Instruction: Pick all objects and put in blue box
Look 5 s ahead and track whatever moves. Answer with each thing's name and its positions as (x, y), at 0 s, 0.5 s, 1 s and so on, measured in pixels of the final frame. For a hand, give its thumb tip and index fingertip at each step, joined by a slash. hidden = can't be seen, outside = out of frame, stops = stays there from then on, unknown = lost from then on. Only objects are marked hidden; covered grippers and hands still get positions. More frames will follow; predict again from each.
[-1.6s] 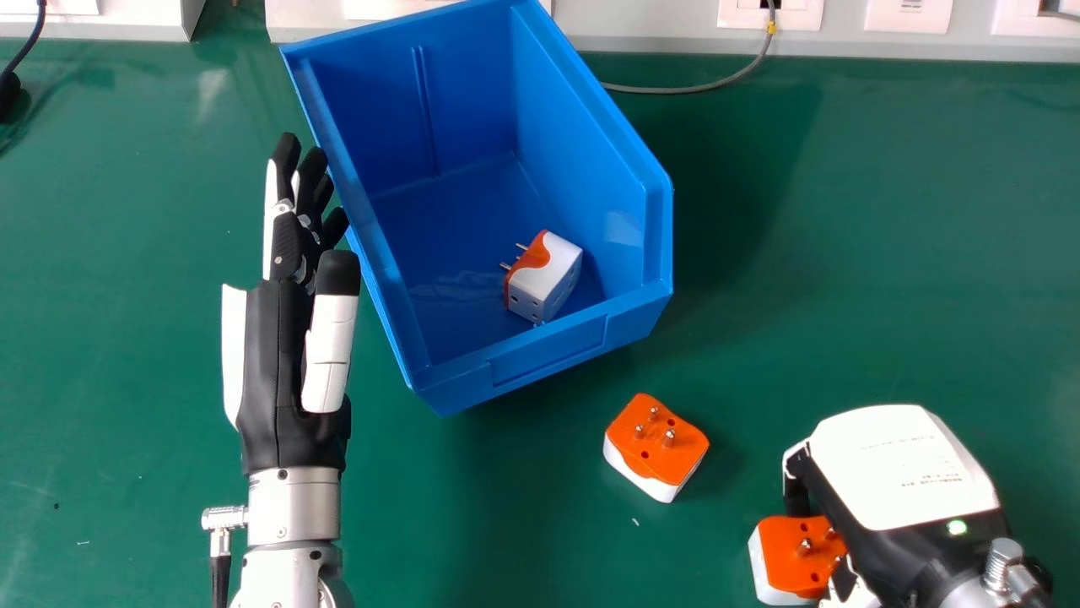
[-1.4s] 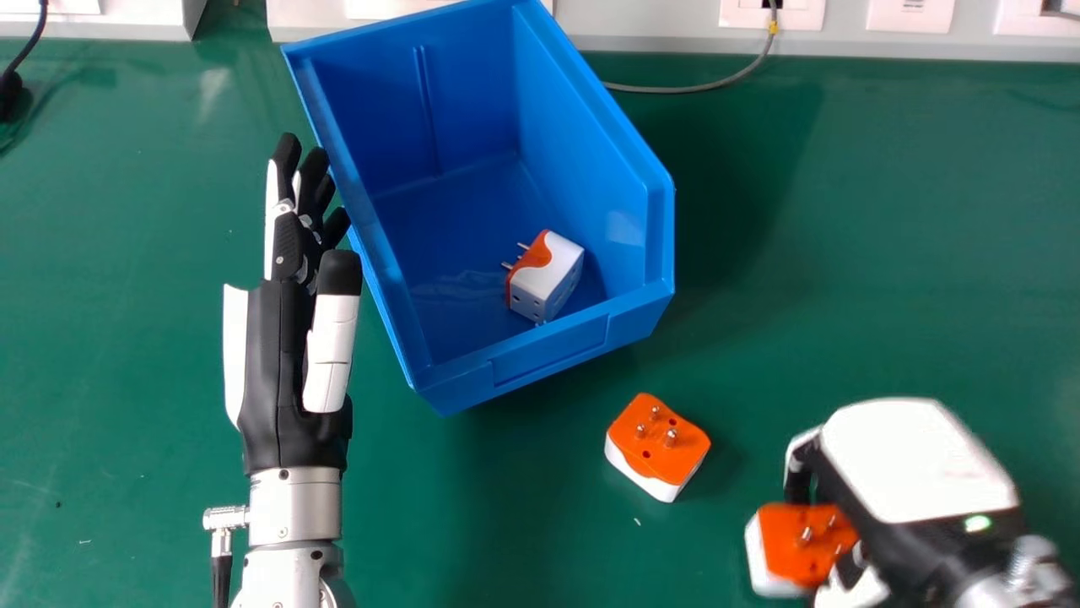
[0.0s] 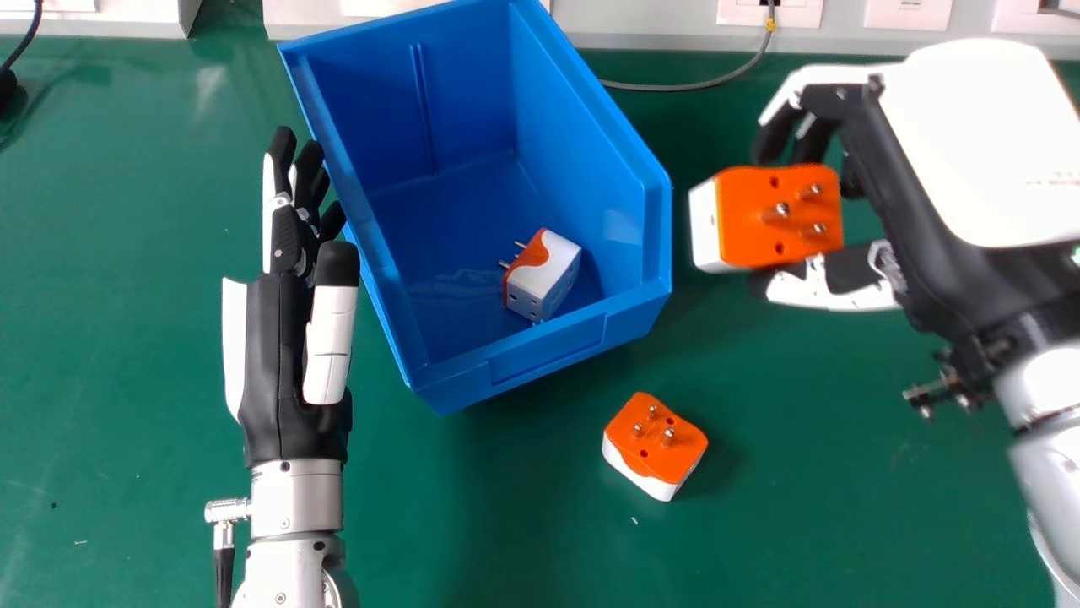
orange and white plug adapter: (766, 218) (705, 172) (644, 128) (584, 116) (529, 112) (493, 113) (467, 115) (454, 138) (455, 176) (455, 214) (450, 237)
right robot hand: (756, 285)/(764, 155) (698, 240)/(700, 105) (641, 197)/(635, 57) (585, 184)/(572, 48) (533, 179)/(517, 51) (503, 175)/(478, 57) (485, 168)/(452, 63) (478, 182)/(439, 87) (484, 213)/(439, 129) (489, 245)/(439, 170) (486, 263)/(431, 194)

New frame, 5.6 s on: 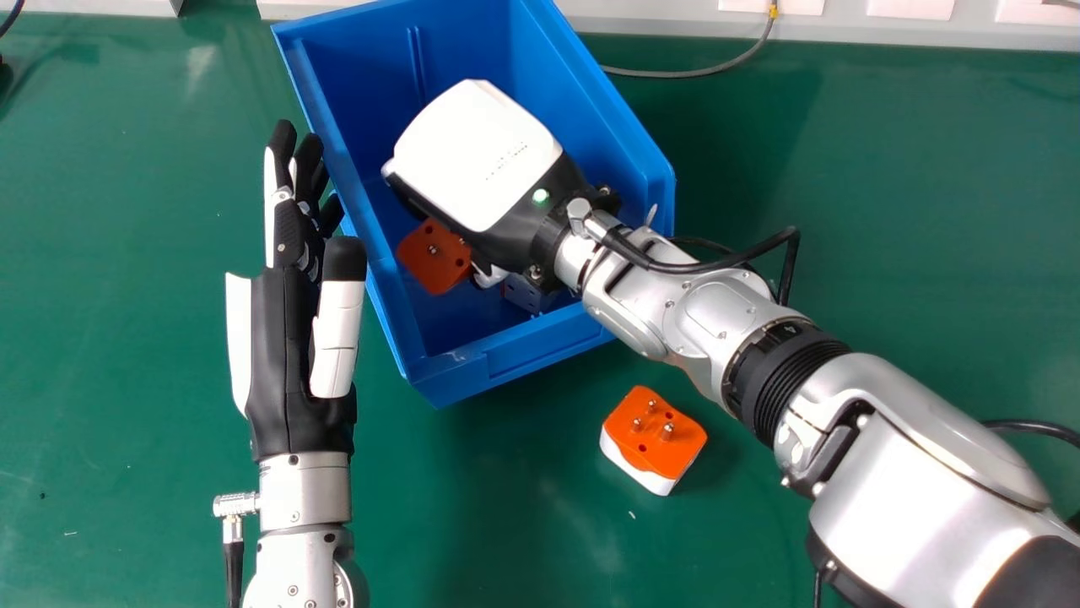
orange and white plug adapter: (439, 255) (457, 270) (480, 275) stops
right robot hand: (476, 277)/(417, 211) (485, 303)/(404, 200) (493, 317)/(402, 156) (474, 298)/(433, 83) (455, 278)/(465, 10) (529, 359)/(650, 46) (579, 498)/(663, 229) (602, 561)/(650, 359) (602, 534)/(656, 368) (608, 502)/(662, 350) (611, 494)/(660, 342)

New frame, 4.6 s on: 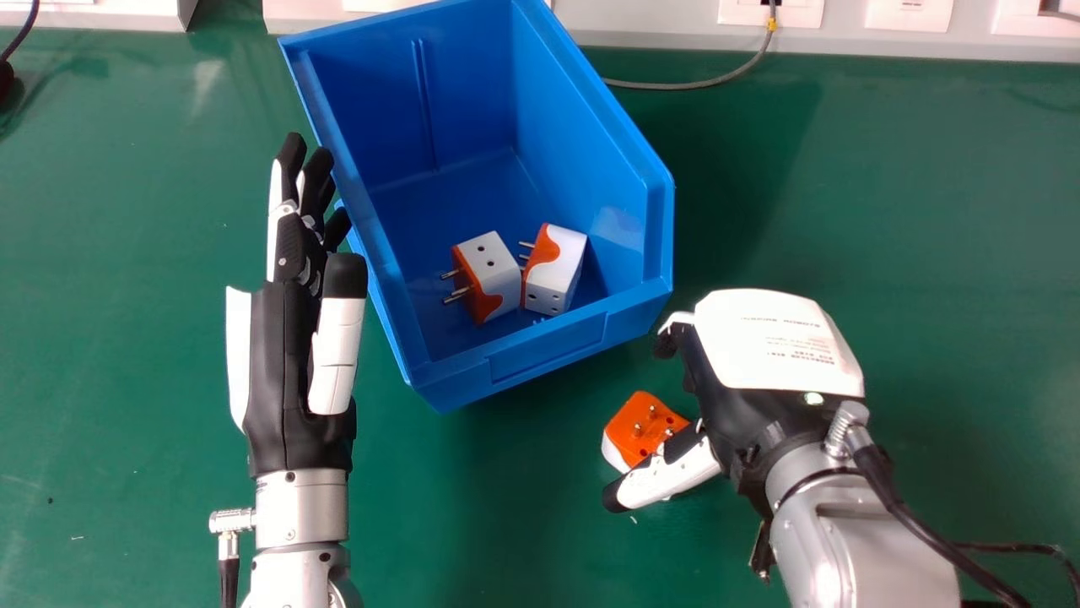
orange and white plug adapter: (655, 446) (655, 446) (651, 444) (643, 445) (636, 447) (627, 440) (612, 397) (596, 330) (584, 288) (571, 246) (562, 214)
left robot hand: (346, 260)/(295, 139) (344, 260)/(294, 139) (344, 260)/(291, 139) (344, 260)/(290, 137) (344, 259)/(290, 136) (345, 258)/(291, 135) (346, 258)/(293, 137) (346, 258)/(295, 137) (340, 255)/(282, 135) (326, 247)/(258, 132) (315, 241)/(238, 130)
right robot hand: (609, 498)/(663, 348) (611, 493)/(660, 341) (602, 500)/(649, 354) (605, 505)/(637, 367) (610, 509)/(626, 381) (612, 505)/(616, 385) (594, 465)/(601, 340) (565, 405)/(574, 266) (551, 366)/(560, 222) (535, 326)/(546, 180) (523, 294)/(537, 148)

